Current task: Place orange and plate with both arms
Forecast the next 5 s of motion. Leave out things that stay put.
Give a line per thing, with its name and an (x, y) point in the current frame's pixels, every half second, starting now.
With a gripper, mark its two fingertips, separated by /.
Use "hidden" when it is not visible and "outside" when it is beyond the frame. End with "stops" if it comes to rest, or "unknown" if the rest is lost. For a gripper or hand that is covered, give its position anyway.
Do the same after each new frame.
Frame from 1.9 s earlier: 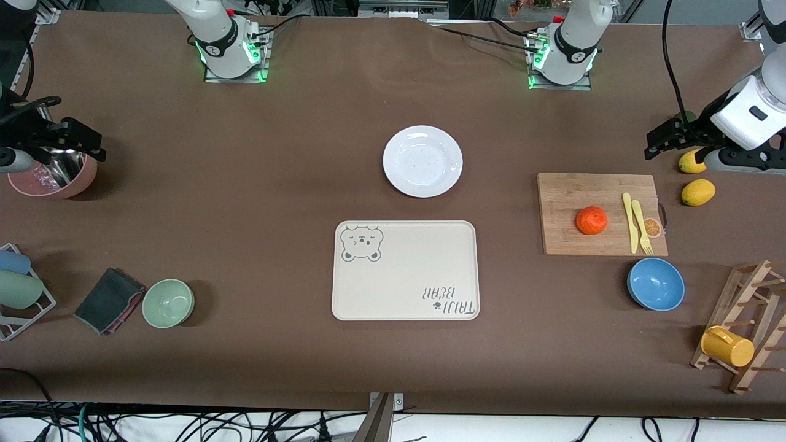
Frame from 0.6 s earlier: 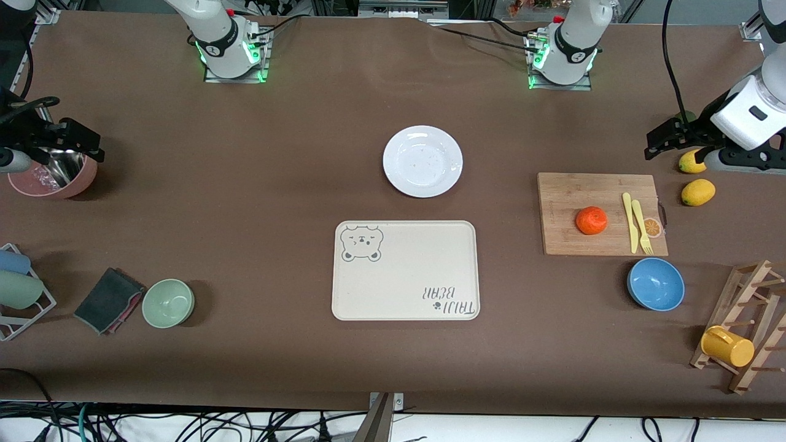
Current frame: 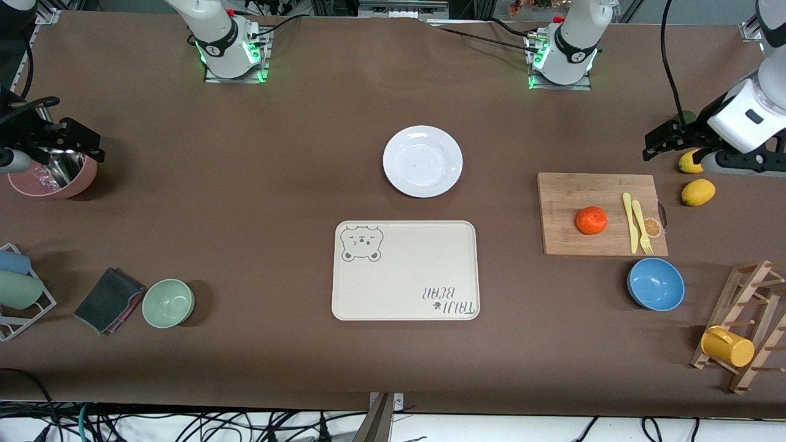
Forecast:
orange: (592, 221) (592, 221) (592, 221) (592, 221) (592, 221) (592, 221) (592, 223) (569, 223) (490, 189) hidden (422, 156)
robot's left gripper: (646, 156)/(692, 159) (621, 182)/(660, 181) (594, 206)/(629, 205) (581, 213)/(613, 212) (580, 212)/(612, 211) (578, 215)/(609, 214) (578, 217)/(600, 217) (564, 221)/(587, 219) (469, 190)/(490, 183) (410, 145)/(431, 141) (402, 153)/(423, 148)

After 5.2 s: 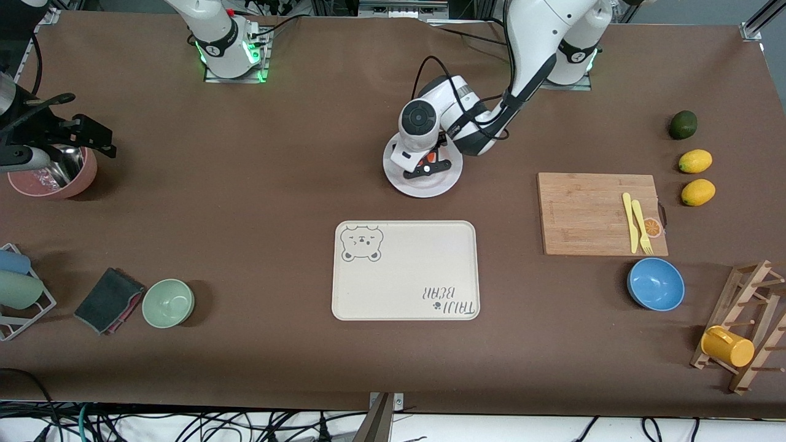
orange: (422, 156) (422, 156) (422, 156) (422, 156) (422, 156) (422, 156) (422, 156) (422, 156) (424, 162) (427, 176) (415, 225)
white plate: (422, 161) (422, 161) (422, 161) (422, 161) (422, 161) (422, 161) (422, 161) (422, 161) (424, 166) (427, 181) (414, 231)
robot's left gripper: (406, 153)/(433, 147) (439, 179)/(471, 166) (542, 226)/(577, 213) (601, 234)/(634, 222) (648, 214)/(687, 210) (677, 167)/(723, 167) (653, 163)/(698, 165) (662, 164)/(710, 168) stops
robot's right gripper: (63, 157)/(112, 153) (68, 155)/(117, 151) (145, 161)/(187, 150) (260, 188)/(293, 178) (341, 189)/(368, 185) (375, 172)/(397, 166) (376, 176)/(395, 166) (387, 165)/(402, 157) (397, 163)/(398, 163) (398, 175)/(399, 174) (380, 227)/(381, 227)

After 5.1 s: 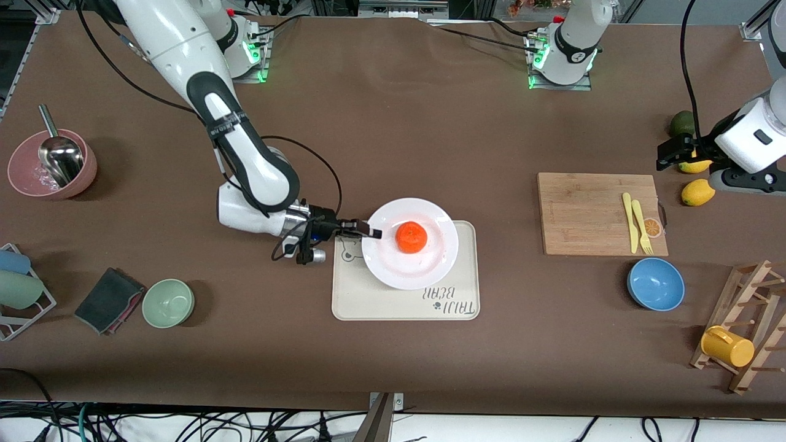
orange: (411, 237) (419, 259) (429, 263) stops
white plate: (410, 243) (418, 265) (427, 268) stops
robot's right gripper: (379, 235)/(380, 235) (390, 255)/(391, 255) (388, 257)/(396, 256) (350, 274)/(374, 262) (275, 262)/(306, 245) (182, 227)/(225, 215) (120, 190)/(168, 183) (86, 161)/(133, 158) (60, 151)/(109, 150) (68, 156)/(117, 154) (66, 158)/(115, 156)

